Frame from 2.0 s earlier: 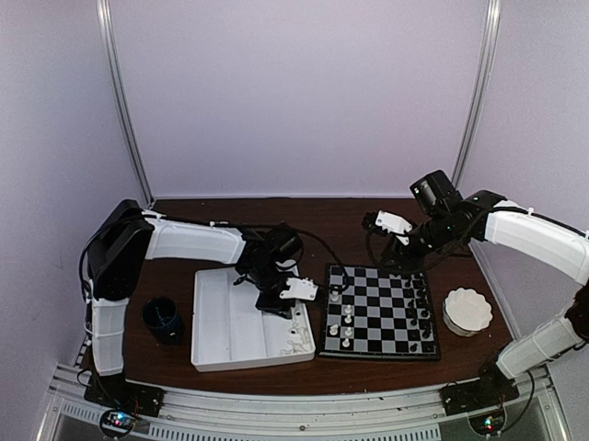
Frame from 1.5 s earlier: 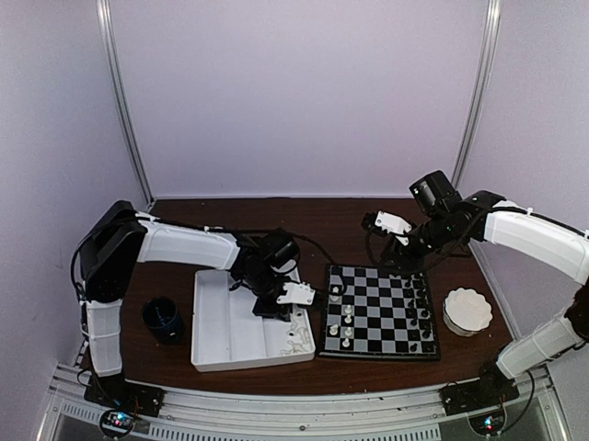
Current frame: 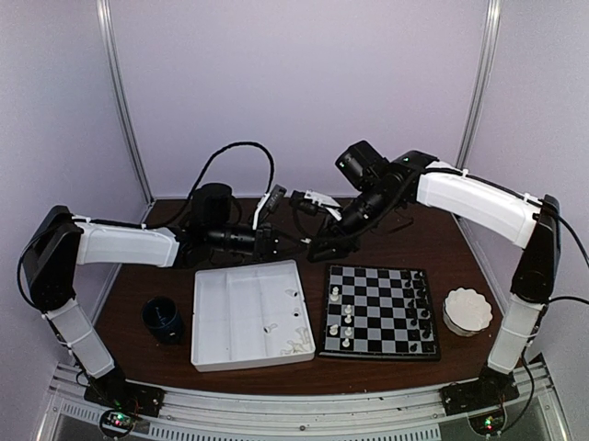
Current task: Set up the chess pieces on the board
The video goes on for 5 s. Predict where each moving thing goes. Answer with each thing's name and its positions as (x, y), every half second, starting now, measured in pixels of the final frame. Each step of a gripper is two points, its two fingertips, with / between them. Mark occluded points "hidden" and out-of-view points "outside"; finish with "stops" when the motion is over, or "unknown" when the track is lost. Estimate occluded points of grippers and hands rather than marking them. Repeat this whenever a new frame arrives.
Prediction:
white chess knight: (305, 241) (304, 241) (304, 241) (304, 242) (335, 244) (338, 274) (337, 283) stops
robot's left gripper: (304, 246)/(305, 247) (305, 245)/(306, 247) (305, 246)/(306, 247) (303, 247)/(305, 250) (290, 238)/(296, 243) (284, 236)/(291, 242) (281, 238)/(289, 244) (281, 238)/(288, 244) (281, 238)/(289, 244) (281, 238)/(288, 244) (278, 243)/(288, 250)
robot's right gripper: (310, 259)/(313, 252) (311, 253)/(314, 246) (308, 241)/(311, 236) (310, 239)/(310, 237) (339, 239)/(339, 238) (339, 271)/(340, 270) (339, 280)/(339, 279) (337, 285)/(337, 284) (337, 285)/(338, 284) (337, 286)/(340, 281) (350, 260)/(354, 252)

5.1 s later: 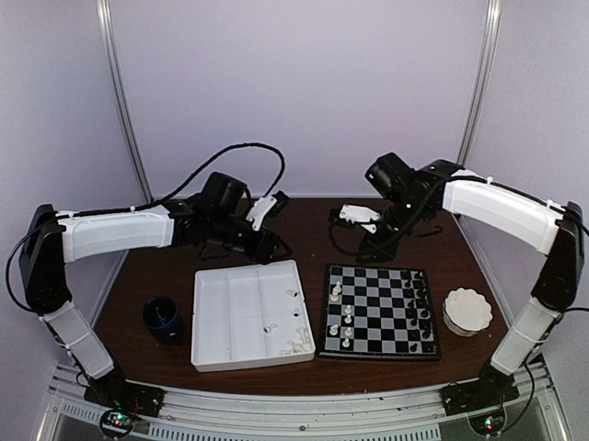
white chess rook: (270, 328) (270, 328) (270, 328) (270, 328) (279, 294) (289, 258) (299, 223) (315, 210) (327, 201) (330, 200) (331, 214)
robot's left gripper: (281, 247)/(291, 254) (281, 300)/(288, 307) (275, 313)/(283, 321) (272, 320)/(278, 326) (272, 323)/(276, 328) (277, 315)/(279, 317) (299, 213)/(302, 214) (322, 194)/(325, 194) (327, 190)/(328, 191) (322, 199)/(329, 201) (321, 205)/(329, 205)
robot's right gripper: (359, 261)/(362, 253) (380, 258)/(385, 247) (382, 257)/(386, 247) (381, 257)/(386, 246) (381, 257)/(386, 246) (382, 254)/(386, 243) (359, 240)/(363, 230) (328, 224)/(329, 215) (320, 215)/(320, 211) (323, 218)/(324, 215) (327, 230)/(328, 226)

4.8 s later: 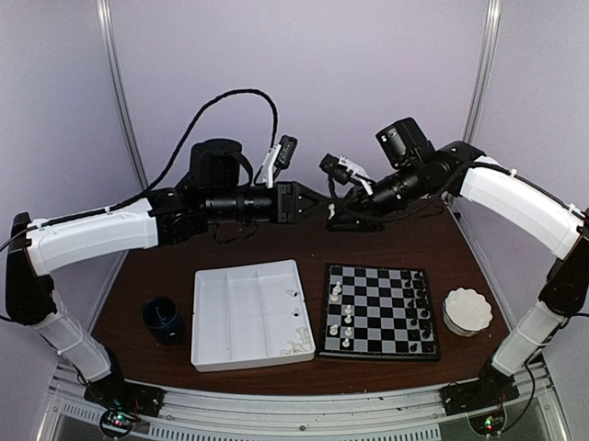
white chess rook: (331, 210) (330, 222) (330, 226) (323, 292) hidden hidden hidden hidden hidden (335, 341) (335, 341)
robot's left gripper: (320, 202)/(328, 202) (328, 214)/(334, 214) (330, 217)/(332, 217) (321, 278)/(323, 280) (336, 319)/(337, 322) (339, 336)/(340, 339) (338, 339)/(339, 342) (338, 338)/(338, 341) (337, 337)/(338, 342) (333, 334)/(335, 341) (310, 318)/(309, 328)
robot's right gripper: (327, 228)/(328, 224) (327, 236)/(328, 232) (328, 239)/(329, 232) (408, 238)/(414, 228) (408, 249)/(414, 240) stops

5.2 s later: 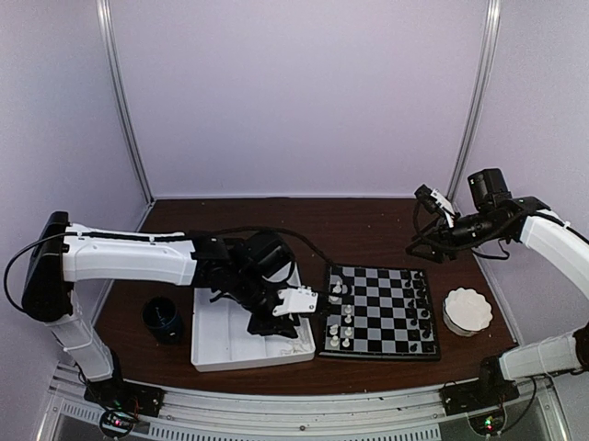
tall white chess piece: (303, 334) (303, 334) (303, 334) (303, 338) (299, 335) (292, 298) (305, 275) (306, 266) (306, 257) (306, 253) (312, 264)
robot's left gripper: (297, 326)/(295, 337) (298, 324)/(294, 337) (302, 328)/(297, 341) (303, 335)/(299, 347) (297, 339)/(295, 345) (284, 290)/(285, 296) (301, 271)/(303, 274) (307, 256)/(308, 258) (308, 255)/(309, 257) (308, 255)/(309, 258) (299, 257)/(303, 263)
robot's right gripper: (407, 250)/(413, 240) (407, 253)/(413, 243) (407, 254)/(413, 244) (407, 255)/(412, 244) (406, 257)/(412, 246) (396, 250)/(401, 242) (335, 252)/(338, 240) (317, 256)/(322, 244) (312, 256)/(314, 249) (311, 254)/(311, 251) (319, 250)/(320, 247)

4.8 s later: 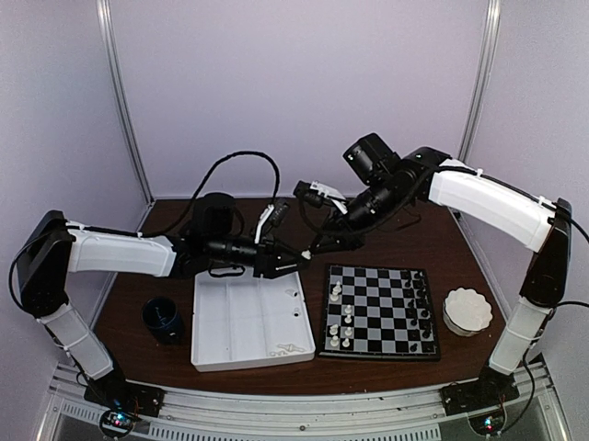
tall white chess piece: (306, 255) (320, 279) (333, 302) stops
robot's left gripper: (305, 258)/(308, 264) (277, 226)/(285, 234) (272, 231)/(282, 239) (270, 232)/(281, 239) (271, 232)/(281, 240) (272, 233)/(282, 241) (273, 234)/(283, 241) (275, 236)/(284, 244) (258, 251)/(273, 253) (276, 285)/(292, 287) (284, 308)/(298, 310)
robot's right gripper: (312, 251)/(313, 249) (338, 273)/(338, 270) (335, 302)/(336, 299) (337, 306)/(338, 303) (337, 307)/(338, 304) (336, 305)/(336, 303) (336, 306)/(337, 302) (337, 303)/(338, 296) (365, 270)/(368, 259) (378, 265)/(382, 253) (379, 262)/(383, 250)

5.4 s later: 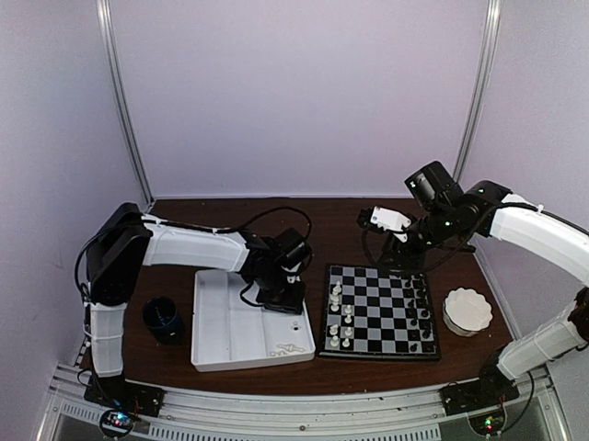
white chess pawn: (295, 325) (298, 326) (298, 326) hidden hidden hidden hidden (289, 296) (290, 289) (285, 306) (279, 331)
robot's left gripper: (288, 311)/(301, 313) (287, 314)/(303, 317) (289, 325)/(302, 328) (287, 325)/(299, 327) (285, 322)/(294, 324) (284, 318)/(290, 320) (273, 315)/(278, 318) (280, 308)/(284, 312) (284, 285)/(287, 290) (287, 285)/(291, 290) (270, 292)/(278, 298)
robot's right gripper: (379, 264)/(383, 251) (377, 266)/(381, 254) (377, 266)/(381, 254) (377, 266)/(381, 254) (377, 266)/(381, 254) (377, 266)/(381, 254) (376, 266)/(380, 254) (347, 275)/(350, 266) (303, 276)/(306, 276) (292, 281)/(295, 282) (303, 278)/(306, 278)

